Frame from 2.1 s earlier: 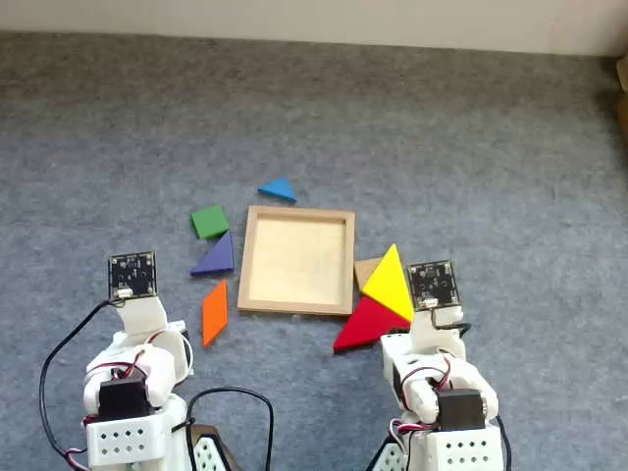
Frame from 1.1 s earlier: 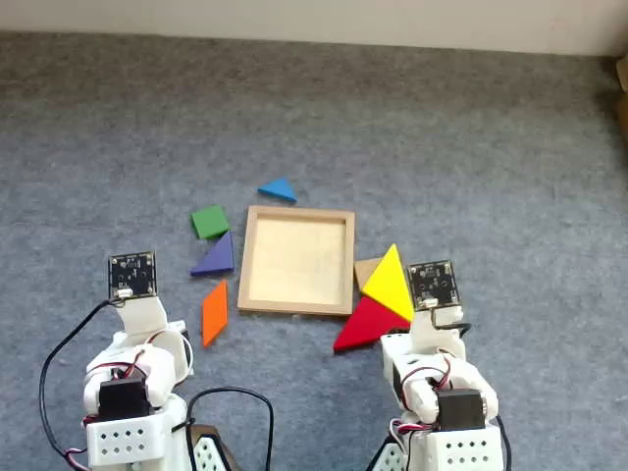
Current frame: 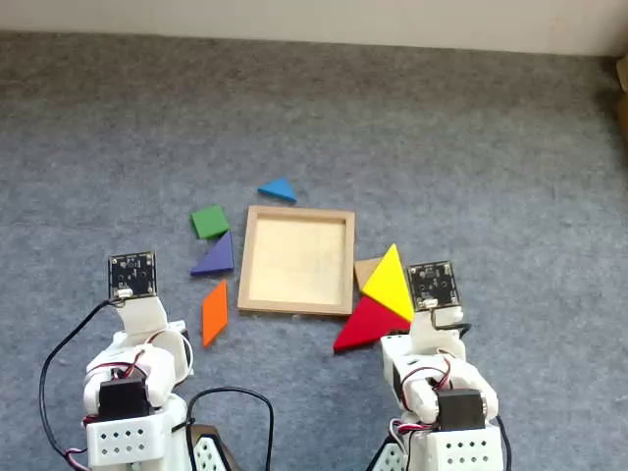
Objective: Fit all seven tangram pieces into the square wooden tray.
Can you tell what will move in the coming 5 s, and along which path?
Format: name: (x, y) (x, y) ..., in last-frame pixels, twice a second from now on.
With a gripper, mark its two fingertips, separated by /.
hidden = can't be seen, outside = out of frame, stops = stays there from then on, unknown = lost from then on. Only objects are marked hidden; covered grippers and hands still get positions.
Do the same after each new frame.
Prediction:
large yellow triangle: (390, 286) (390, 286) (390, 286) (390, 286) (390, 286) (393, 285) (402, 283) (405, 282) (405, 281) (403, 283) (400, 287)
right gripper: (418, 332)/(428, 331) (427, 304)/(438, 304) (425, 264)/(437, 264) (398, 267)/(411, 265) (371, 286)/(393, 279) (372, 290)/(408, 280) (383, 283)/(418, 277) (386, 277)/(421, 274) (386, 278)/(418, 275) (386, 276)/(416, 273) (384, 275)/(417, 270)

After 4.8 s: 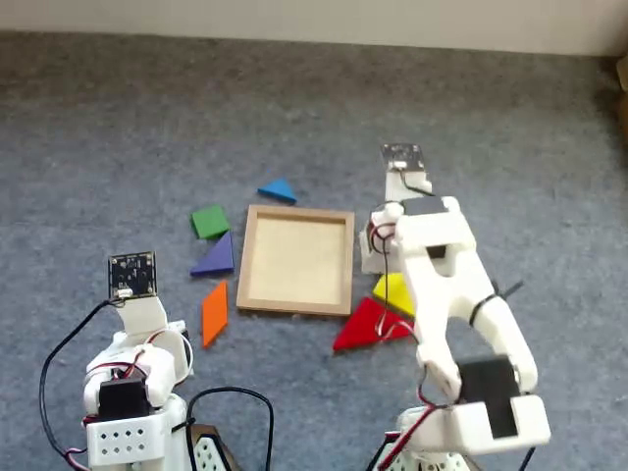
large yellow triangle: (400, 287) (400, 287) (400, 287) (398, 286) (397, 284) (393, 277) (387, 269) (359, 261) (325, 253) stops
right gripper: (388, 270)/(419, 267) (379, 282)/(415, 275) (378, 295)/(416, 284) (380, 296)/(411, 284) (382, 291)/(408, 283) (378, 284)/(402, 276) (373, 275)/(397, 268) (344, 265)/(368, 259) (308, 253)/(334, 250) stops

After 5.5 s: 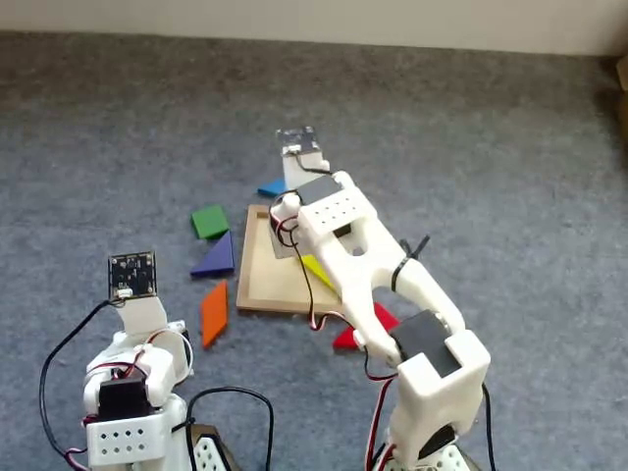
large red triangle: (374, 331) (374, 331) (374, 331) (374, 331) (374, 331) (374, 331) (373, 330) (373, 327) (367, 323) (345, 327) (345, 327)
right gripper: (310, 258)/(335, 252) (315, 259)/(339, 253) (319, 261)/(343, 253) (336, 282)/(357, 265) (355, 308)/(370, 283) (373, 335)/(381, 303) (374, 341)/(381, 308) (371, 341)/(379, 308) (371, 332)/(380, 304) (373, 328)/(382, 298) (354, 343)/(367, 316)

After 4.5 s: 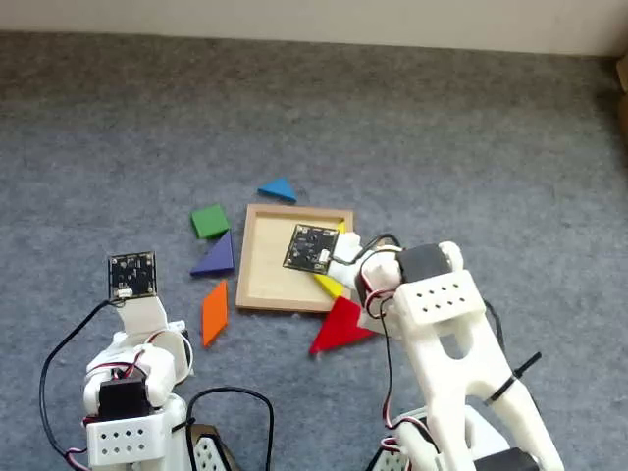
large red triangle: (345, 327) (345, 327) (333, 315) (326, 308) (319, 301) (314, 295) (314, 295) (313, 293) (317, 289) (326, 286) (324, 287)
right gripper: (373, 328)/(382, 298) (354, 343)/(367, 316) (341, 332)/(353, 307) (335, 324)/(348, 301) (328, 316)/(343, 295) (323, 308)/(339, 289) (317, 312)/(332, 294) (307, 310)/(321, 294) (310, 302)/(324, 287) (323, 294)/(336, 282) (329, 297)/(340, 287)

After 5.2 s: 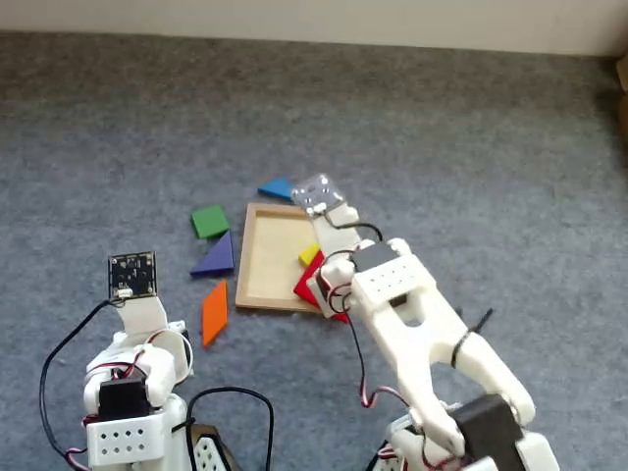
large red triangle: (323, 287) (308, 262) (292, 255) (290, 256) (293, 255) (304, 247) (306, 245) (304, 245) (299, 245) (289, 252) (289, 252)
right gripper: (335, 304)/(344, 294) (320, 282)/(329, 273) (310, 257)/(319, 248) (310, 243)/(319, 235) (302, 257)/(311, 249) (314, 245)/(323, 238) (320, 241)/(329, 235) (318, 266)/(328, 259) (312, 267)/(322, 260) (303, 267)/(313, 259) (294, 246)/(304, 239)

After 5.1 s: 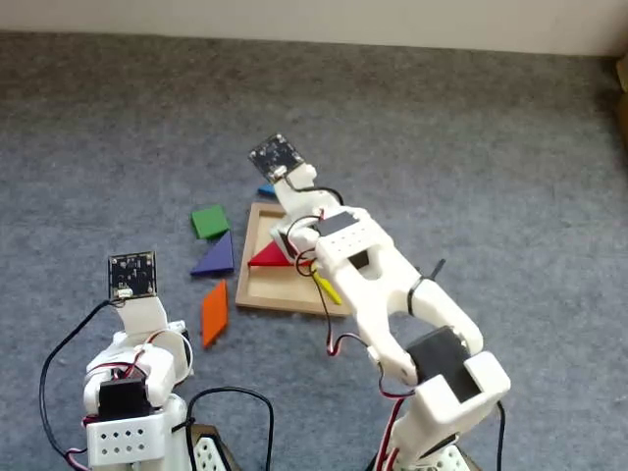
large red triangle: (289, 252) (301, 240) (310, 231) (310, 231) (303, 228) stops
right gripper: (292, 241)/(302, 235) (312, 242)/(322, 236) (324, 246)/(334, 240) (315, 261)/(325, 255) (300, 263)/(310, 256) (319, 257)/(328, 251) (346, 257)/(358, 253) (363, 263)/(383, 258) (364, 258)/(391, 253) (369, 253)/(391, 249) (370, 246)/(392, 242)

